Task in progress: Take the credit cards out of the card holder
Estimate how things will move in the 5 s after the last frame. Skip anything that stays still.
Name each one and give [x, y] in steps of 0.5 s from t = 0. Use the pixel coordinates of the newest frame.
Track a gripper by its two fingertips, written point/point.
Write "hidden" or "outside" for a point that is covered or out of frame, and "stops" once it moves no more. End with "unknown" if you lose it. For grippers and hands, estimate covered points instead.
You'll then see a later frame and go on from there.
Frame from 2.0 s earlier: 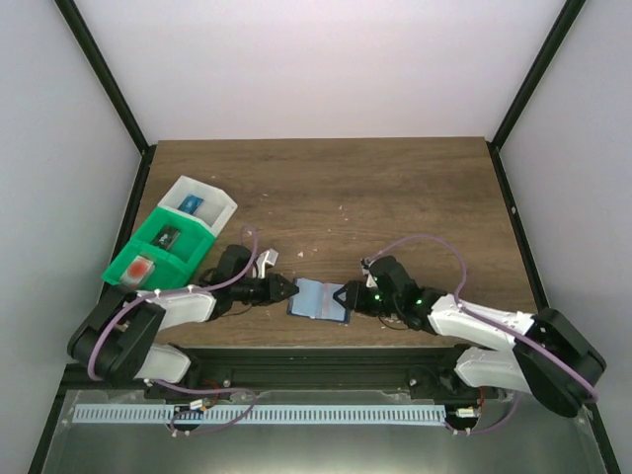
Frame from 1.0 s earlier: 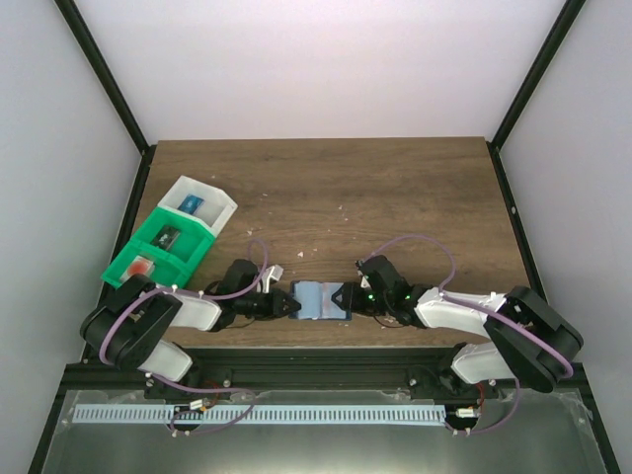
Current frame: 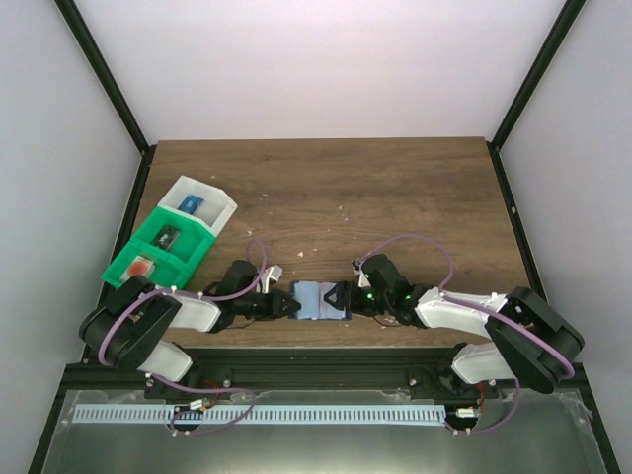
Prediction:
robot's left gripper: [297, 306]/[300, 305] [293, 294]/[301, 292] [285, 297]/[297, 294] [289, 297]/[296, 295] [289, 305]/[295, 303] [293, 306]/[297, 304] stops
robot's right gripper: [326, 296]/[344, 300] [322, 290]/[339, 294] [325, 289]/[343, 294] [323, 291]/[342, 296] [327, 286]/[346, 290] [329, 290]/[348, 293] [326, 288]/[345, 292] [326, 287]/[344, 291] [321, 287]/[339, 291] [317, 288]/[334, 291] [322, 284]/[340, 287]

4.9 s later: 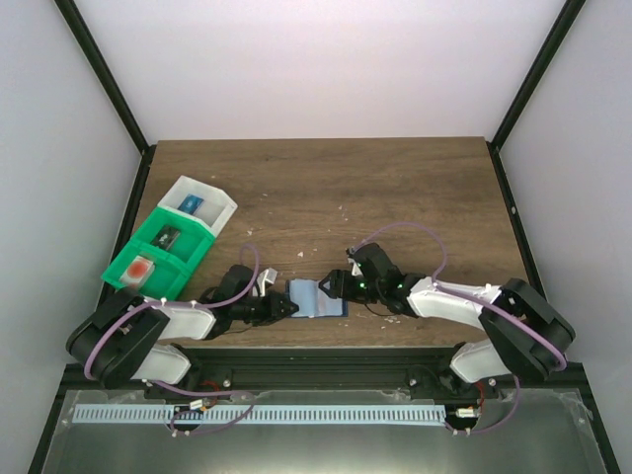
blue card holder: [317, 298] [317, 298] [315, 298] [311, 298] [311, 298] [311, 298] [310, 298] [309, 298] [307, 297] stops
robot's left gripper: [294, 308]/[298, 306] [294, 309]/[298, 307] [294, 309]/[298, 307] [294, 309]/[298, 307] [294, 310]/[298, 308] [294, 310]/[298, 308] [294, 310]/[298, 308] [294, 309]/[298, 307] [295, 309]/[299, 307] [290, 298]/[297, 294] [270, 292]/[279, 287]
robot's right gripper: [321, 284]/[340, 287] [322, 287]/[340, 290] [320, 288]/[338, 291] [310, 289]/[326, 292] [317, 285]/[335, 287] [319, 287]/[336, 290] [316, 290]/[333, 292] [312, 290]/[329, 293] [306, 291]/[322, 293] [303, 289]/[317, 292] [301, 289]/[315, 292]

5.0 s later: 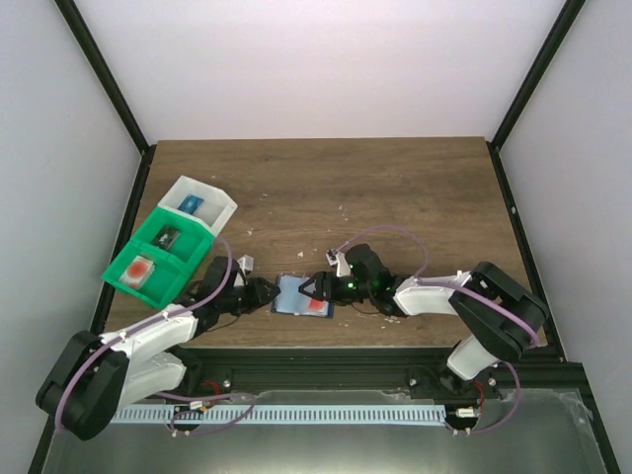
robot's left gripper: [270, 293]/[279, 288] [278, 301]/[282, 300] [276, 293]/[282, 289] [298, 288]/[304, 285] [301, 293]/[307, 289] [302, 292]/[307, 289] [302, 288]/[308, 284] [305, 288]/[310, 285] [307, 288]/[308, 287] [308, 286]/[308, 286] [299, 285]/[299, 285]
robot's right gripper: [300, 289]/[314, 292] [285, 279]/[299, 282] [295, 281]/[307, 282] [319, 281]/[328, 281] [327, 286]/[327, 286] [333, 292]/[333, 292] stops

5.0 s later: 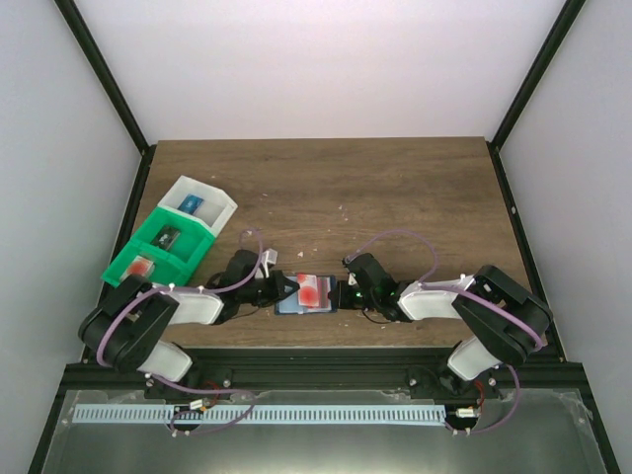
white card with red circles: [308, 290] [298, 287] [296, 284] [298, 288] [303, 306] [306, 316] [305, 319] [284, 281] [247, 214] [161, 226] hidden
robot's left gripper: [298, 284]/[298, 284] [288, 281]/[288, 281] [286, 278]/[286, 278] [286, 282]/[286, 282] [282, 281]/[289, 280] [289, 300]/[292, 301] [293, 305]/[293, 305] [288, 282]/[288, 282] [233, 209]/[233, 209] [141, 225]/[141, 225] [124, 250]/[124, 250]
robot's right gripper: [331, 295]/[331, 295] [330, 297]/[332, 297] [308, 294]/[320, 298] [304, 293]/[304, 293] [312, 312]/[312, 312] [317, 324]/[317, 324] [315, 324]/[315, 324] [315, 314]/[323, 306] [322, 304]/[339, 293] [326, 308]/[343, 294] [324, 303]/[341, 287]

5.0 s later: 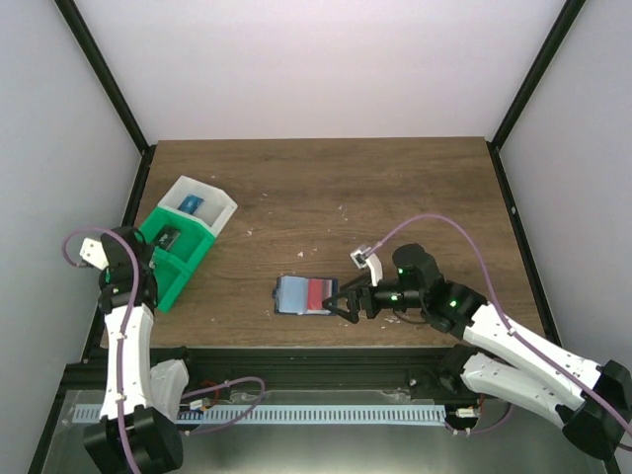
robot's left gripper: [124, 251]/[124, 251] [123, 261]/[123, 261] [122, 258]/[122, 258] [125, 261]/[125, 261] [123, 258]/[123, 258] [124, 262]/[124, 261] [118, 268]/[123, 257] [107, 269]/[119, 243] [128, 247]/[144, 227] [222, 233]/[229, 230] [270, 279]/[275, 277]

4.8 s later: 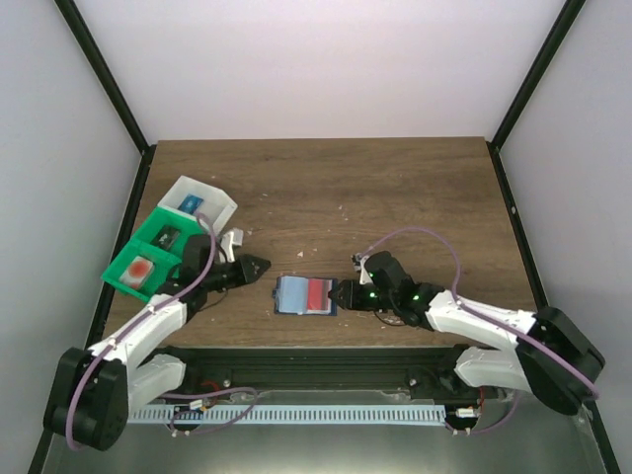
robot's left gripper: [264, 263]/[269, 261] [272, 290]/[276, 288] [272, 293]/[275, 292] [273, 296]/[277, 294] [277, 298]/[280, 296] stops
robot's right gripper: [331, 293]/[340, 294] [331, 296]/[337, 297] [330, 298]/[334, 299] [332, 298]/[332, 298] [333, 295]/[333, 295] [328, 290]/[329, 290] [332, 289]/[340, 289] [329, 291]/[338, 292] [328, 293]/[337, 293] [322, 291]/[332, 291] [316, 286]/[325, 287]

